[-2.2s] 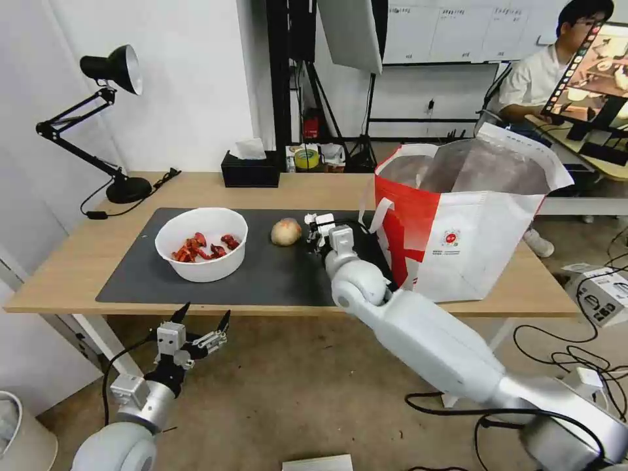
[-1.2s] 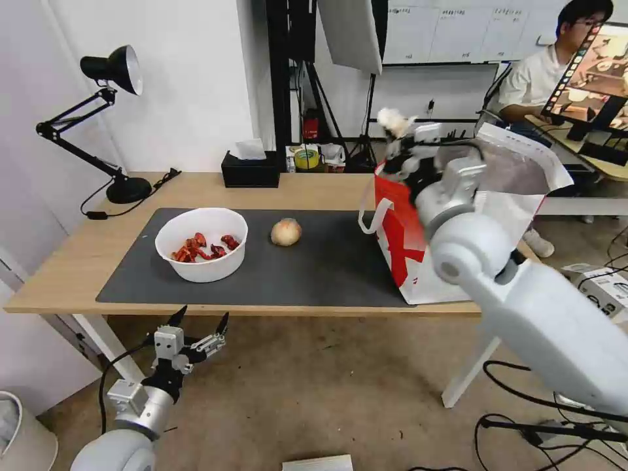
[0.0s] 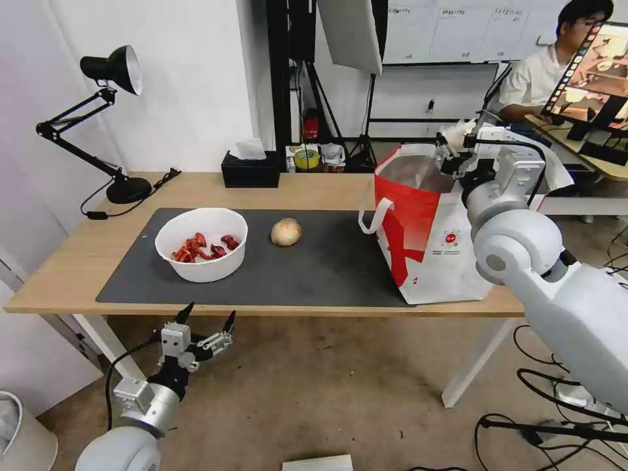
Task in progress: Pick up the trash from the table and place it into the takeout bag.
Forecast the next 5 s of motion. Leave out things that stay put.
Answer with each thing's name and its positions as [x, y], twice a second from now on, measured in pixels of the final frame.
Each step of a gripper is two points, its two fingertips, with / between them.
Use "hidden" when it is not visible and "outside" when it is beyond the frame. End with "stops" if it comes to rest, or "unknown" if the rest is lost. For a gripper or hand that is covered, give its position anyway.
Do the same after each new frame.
robot's right gripper: [465, 135]/[439, 135] [473, 139]/[423, 141] [401, 144]/[356, 154] [366, 217]/[325, 233] [387, 249]/[345, 261] [409, 282]/[367, 290] [410, 314]/[368, 320] [410, 309]/[368, 316] [405, 302]/[364, 309] [367, 278]/[331, 289] [340, 245]/[306, 256]

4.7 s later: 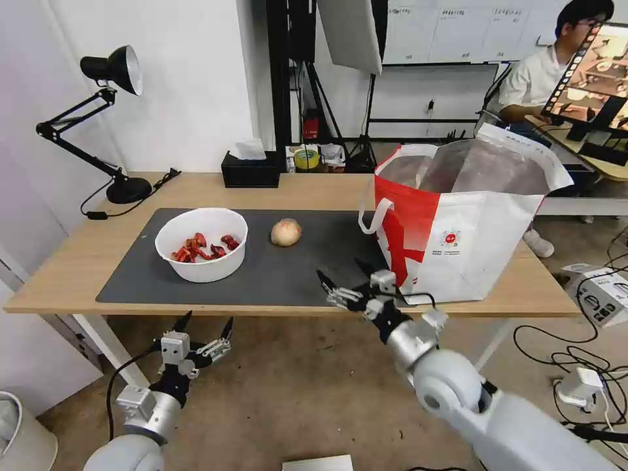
round tan onion: [286, 232] [286, 232] [286, 232] [286, 232] [286, 232] [286, 232] [284, 232] [284, 232] [291, 227] [300, 220] [338, 168]
robot's right gripper: [356, 263]/[320, 275] [332, 232]/[298, 242] [312, 223]/[279, 233] [305, 215]/[272, 222] [294, 213]/[262, 221] [289, 218]/[258, 225] [292, 224]/[261, 231] [288, 230]/[271, 234] [284, 225]/[281, 226] [298, 216]/[295, 217] [329, 166]/[326, 167]

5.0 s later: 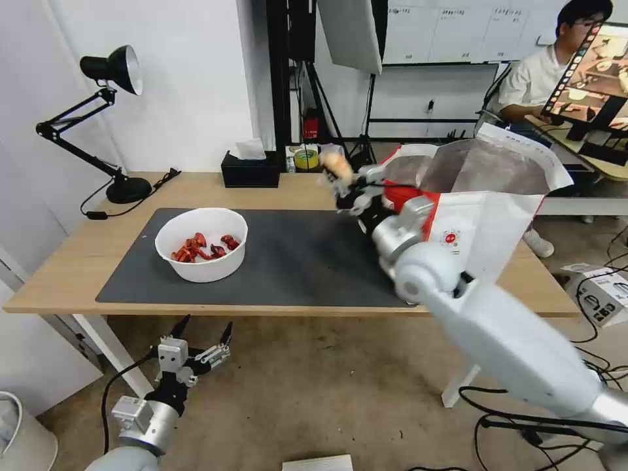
round tan onion: [338, 168] [398, 133] hidden hidden hidden hidden hidden hidden hidden hidden hidden
robot's left gripper: [188, 318]/[232, 324] [193, 317]/[237, 324] [202, 313]/[246, 321] [204, 313]/[247, 321] [207, 313]/[250, 320] [204, 314]/[247, 321] stops
robot's right gripper: [329, 166]/[326, 167] [371, 138]/[368, 138] [452, 128]/[449, 128] [461, 137]/[440, 137] [470, 145]/[429, 144] [442, 144]/[399, 147] [411, 197]/[368, 207] [415, 200]/[371, 212] [415, 229]/[371, 241] [417, 277]/[373, 287] [422, 305]/[378, 312]

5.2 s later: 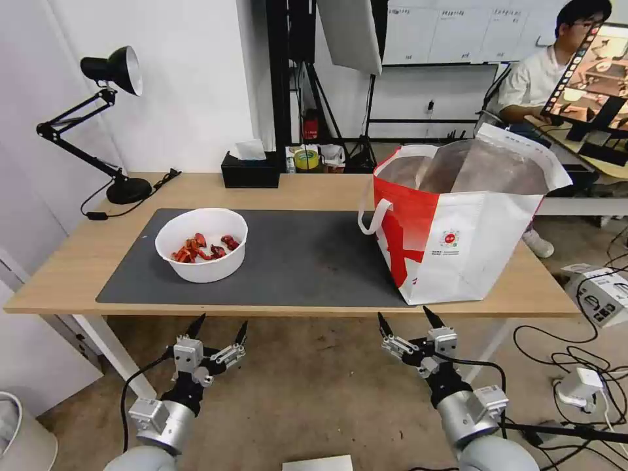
robot's left gripper: [203, 317]/[247, 323] [202, 316]/[246, 323] [200, 316]/[244, 322] [148, 256]/[196, 257] [145, 228]/[188, 224] [140, 248]/[181, 242] [129, 258]/[169, 246] [134, 258]/[172, 244] [146, 259]/[182, 245] [152, 261]/[181, 249] [163, 258]/[174, 254]

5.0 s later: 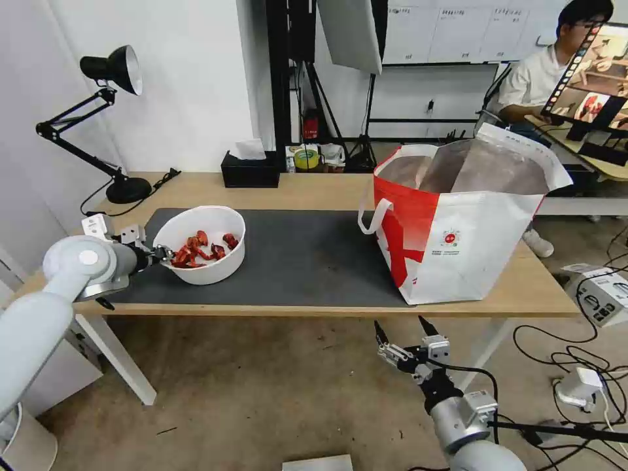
white bowl with crayfish shells: [199, 244] [202, 248] [228, 217] [253, 186] [293, 159] [344, 136] [394, 112] [417, 121] [438, 130] [446, 139] [453, 150]
robot's left gripper: [163, 258]/[174, 254] [170, 253]/[170, 253] [182, 228]/[182, 228] [205, 180]/[205, 180] [256, 149]/[256, 149] [289, 117]/[290, 117] [342, 107]/[342, 107] [356, 119]/[356, 119] [384, 120]/[385, 120] [392, 127]/[392, 127] [408, 129]/[408, 129]

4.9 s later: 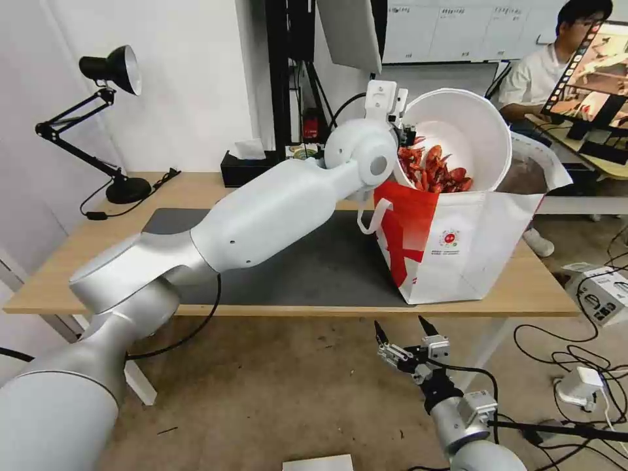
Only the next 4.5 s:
white bowl with crayfish shells: [451, 146] [458, 163] hidden hidden hidden hidden hidden hidden hidden hidden
robot's left gripper: [404, 127]/[404, 127] [409, 146]/[411, 147] [394, 153]/[421, 158] [350, 138]/[395, 141] [309, 148]/[349, 151] [250, 165]/[290, 175] [199, 208]/[240, 217] [170, 249]/[211, 254] [141, 284]/[185, 281] [128, 309]/[174, 306]

